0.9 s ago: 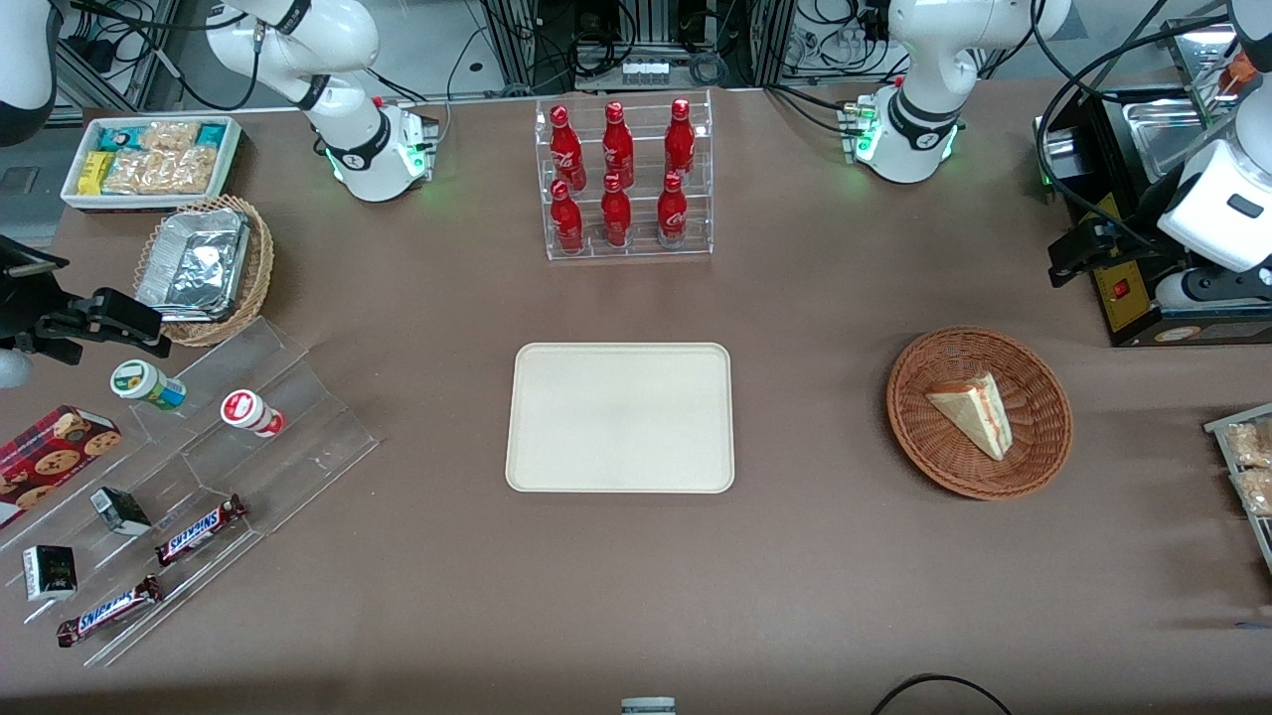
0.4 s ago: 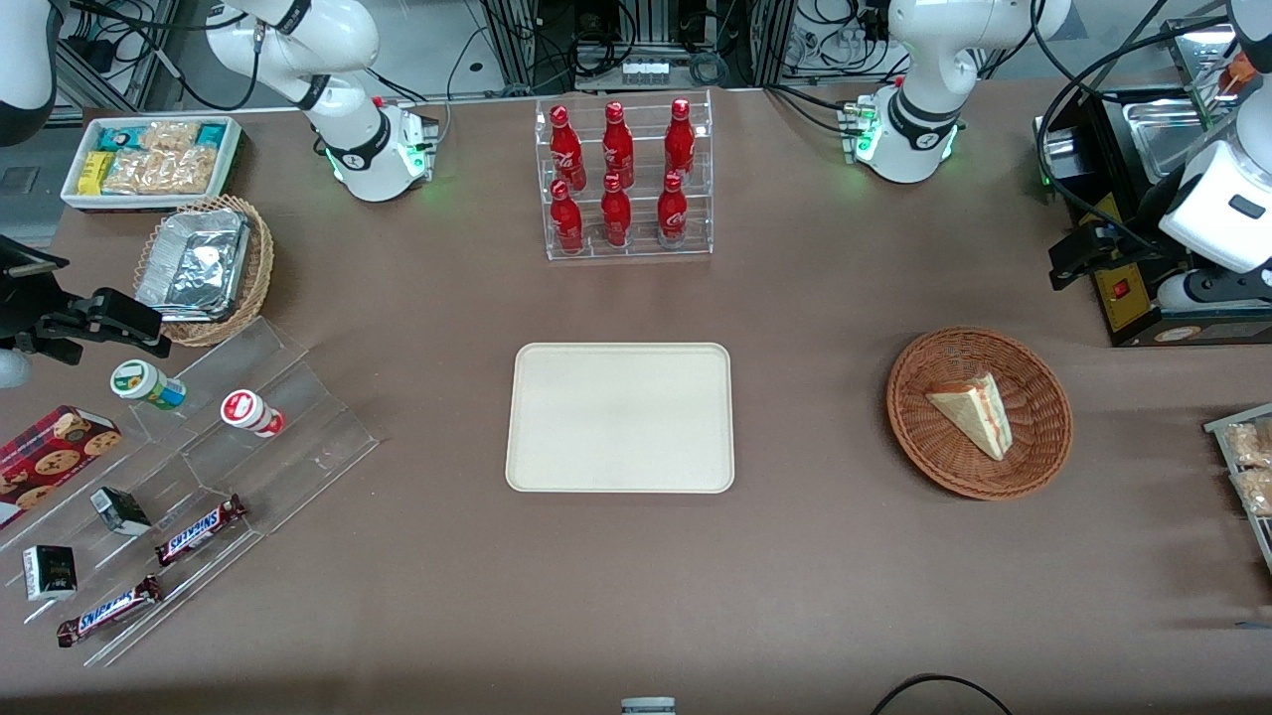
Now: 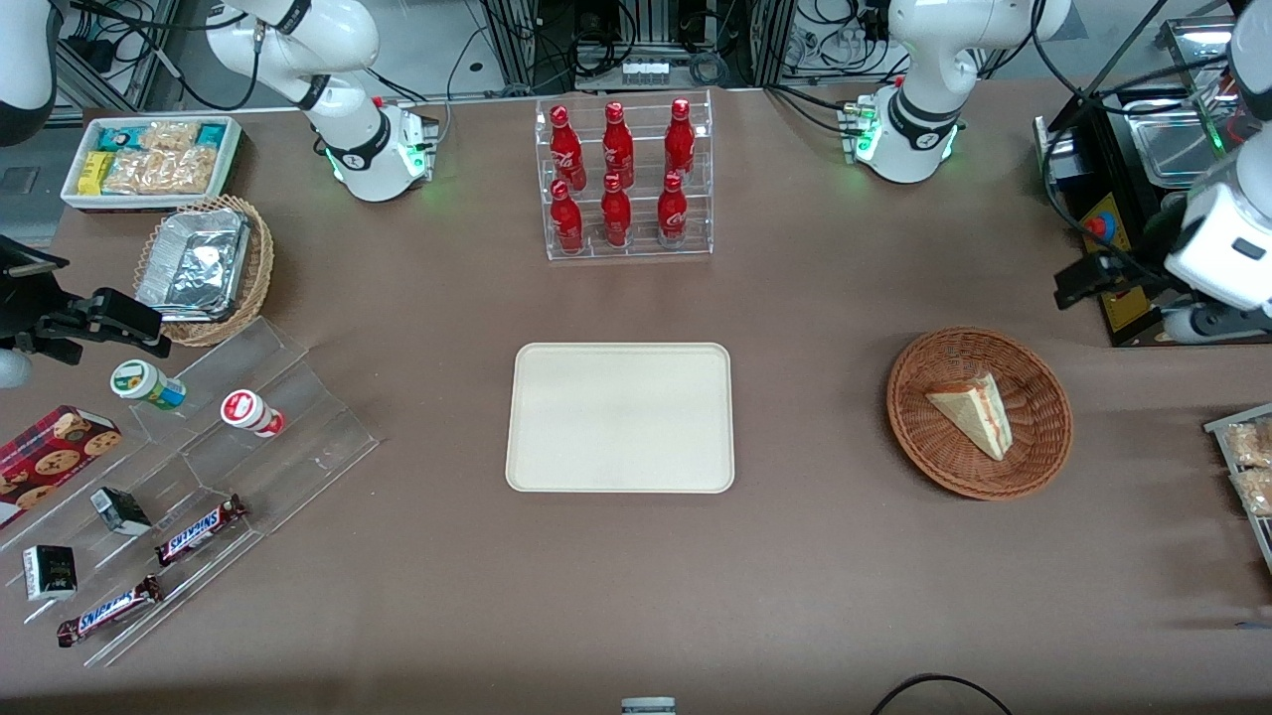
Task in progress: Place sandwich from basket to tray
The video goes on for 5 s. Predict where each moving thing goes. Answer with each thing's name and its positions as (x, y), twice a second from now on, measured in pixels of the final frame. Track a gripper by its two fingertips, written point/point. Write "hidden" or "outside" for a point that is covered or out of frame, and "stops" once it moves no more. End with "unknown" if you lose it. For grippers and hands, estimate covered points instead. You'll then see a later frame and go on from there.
triangular sandwich: (974, 413) (974, 413) (974, 413) (974, 413) (974, 413) (974, 413) (975, 416) (973, 416) (923, 415) (826, 406) (754, 395)
gripper: (1061, 303)/(1140, 291) (1057, 362)/(1120, 337) (1037, 391)/(1082, 356) (998, 426)/(1032, 386) (983, 435)/(1014, 396) (971, 426)/(1002, 388) (959, 420)/(984, 392) (968, 413)/(985, 394) (909, 418)/(932, 403) (806, 392)/(830, 384) (730, 356)/(755, 353)

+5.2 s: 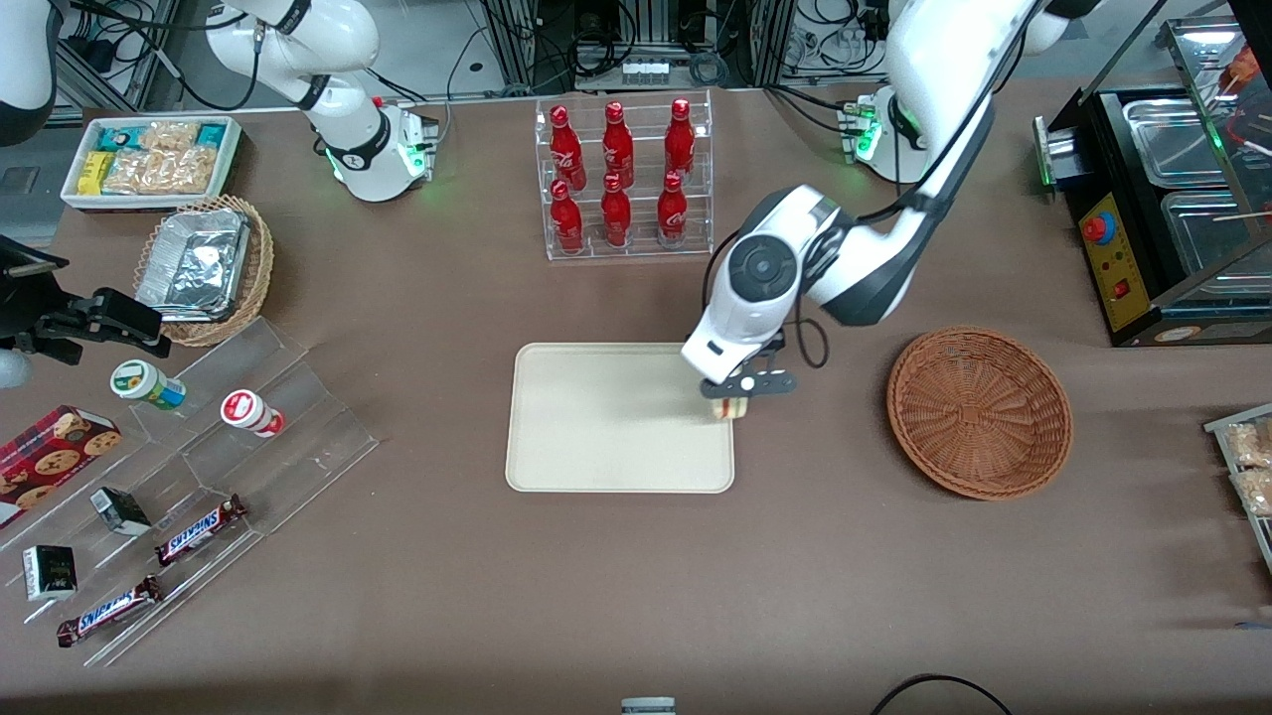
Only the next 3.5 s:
triangular sandwich: (727, 391) (670, 399) (673, 414) (680, 421) stops
gripper: (716, 360)/(742, 357) (665, 377)/(689, 378) (670, 399)/(694, 398) (672, 407)/(698, 406) (662, 413)/(708, 410) (751, 408)/(815, 393) (896, 397)/(961, 368) (988, 323)/(1062, 307)

